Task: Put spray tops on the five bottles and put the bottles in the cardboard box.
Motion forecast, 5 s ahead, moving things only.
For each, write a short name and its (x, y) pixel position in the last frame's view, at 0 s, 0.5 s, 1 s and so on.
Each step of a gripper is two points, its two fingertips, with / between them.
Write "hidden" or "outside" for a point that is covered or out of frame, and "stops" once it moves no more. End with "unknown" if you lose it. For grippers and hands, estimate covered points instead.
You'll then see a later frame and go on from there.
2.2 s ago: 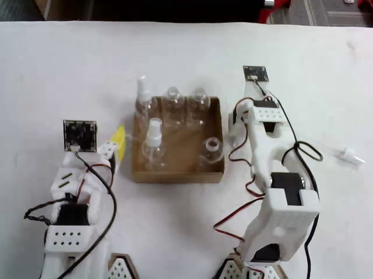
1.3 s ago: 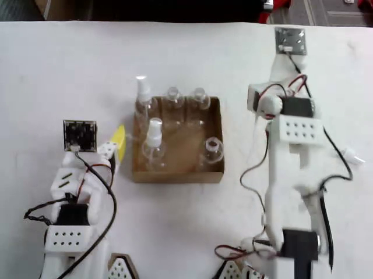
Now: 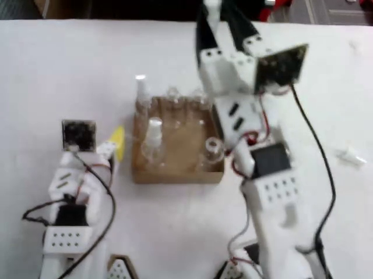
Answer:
white spray top with tube: (211, 23) (185, 17) (168, 30) (155, 42) (155, 50) (158, 58) (164, 65) (168, 71) (169, 77) (170, 82) (172, 86)
right gripper: (203, 2)/(221, 0) (175, 0)/(193, 0) (157, 15)/(174, 12) (142, 28)/(158, 22) (141, 34)/(155, 25) (144, 42)/(157, 34) (152, 50)/(164, 43) (157, 58)/(169, 51) (158, 64)/(170, 57) (160, 70)/(172, 63) (162, 75)/(176, 67)

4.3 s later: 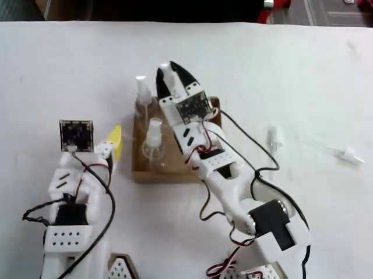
white spray top with tube: (170, 81) (172, 84) (173, 88) (175, 92) stops
right gripper: (159, 67)/(171, 61) (161, 73)/(175, 65) (163, 78)/(179, 69) (164, 83)/(182, 73) (162, 83)/(186, 71) (160, 84)/(191, 70) (194, 69)/(232, 59) (264, 98)/(304, 98) (292, 142)/(325, 150) (287, 146)/(319, 157) (287, 146)/(319, 157)

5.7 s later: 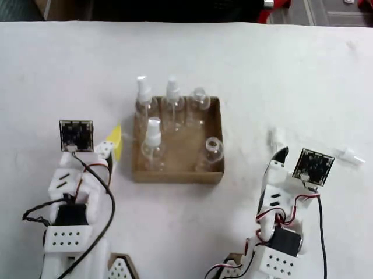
right gripper: (287, 146)/(319, 157) (287, 146)/(319, 157) (290, 148)/(322, 158) (295, 148)/(326, 160) (299, 148)/(330, 162) (303, 153)/(334, 167) (319, 141)/(353, 159) (334, 130)/(366, 150) (346, 140)/(369, 159) (351, 145)/(361, 168) (353, 146)/(356, 170)

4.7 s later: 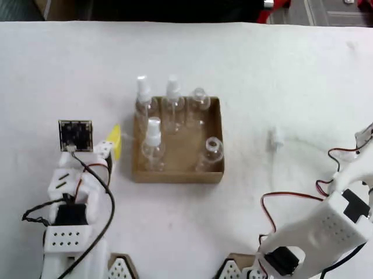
white spray top with tube: (344, 154) (344, 154) (344, 154) (346, 151) hidden hidden hidden (315, 50) (305, 93) (294, 110) (255, 76)
right gripper: (353, 146)/(358, 171) (353, 145)/(356, 170) (352, 148)/(352, 165) (354, 146)/(355, 159) (372, 123)/(372, 136) outside outside (312, 25)/(338, 28) (295, 72)/(324, 68) (284, 91)/(311, 85) (245, 58)/(267, 51)

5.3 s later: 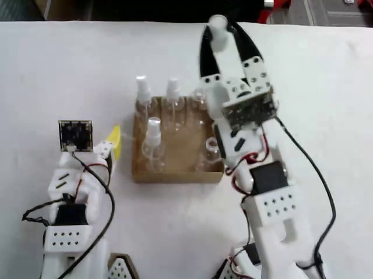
white spray top with tube: (217, 42) (205, 38) (206, 38) (211, 43) (211, 53) (209, 64) (207, 74) (206, 81) (204, 86) (203, 91) (201, 92)
right gripper: (207, 26)/(228, 20) (193, 23)/(213, 19) (196, 24)/(213, 19) (202, 28)/(220, 23) (203, 38)/(219, 33) (201, 50)/(216, 44) (200, 59)/(214, 55) (199, 67)/(212, 63) (197, 72)/(210, 68) (195, 76)/(209, 72) (193, 77)/(209, 71)

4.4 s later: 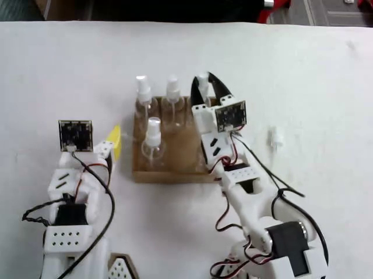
right gripper: (195, 76)/(209, 72) (194, 76)/(209, 71) (192, 76)/(212, 69) (197, 67)/(227, 58) (269, 55)/(301, 56) (305, 64)/(337, 70) (293, 87)/(323, 89) (280, 112)/(308, 109) (273, 124)/(298, 121) (270, 133)/(293, 131) (272, 137)/(289, 135)

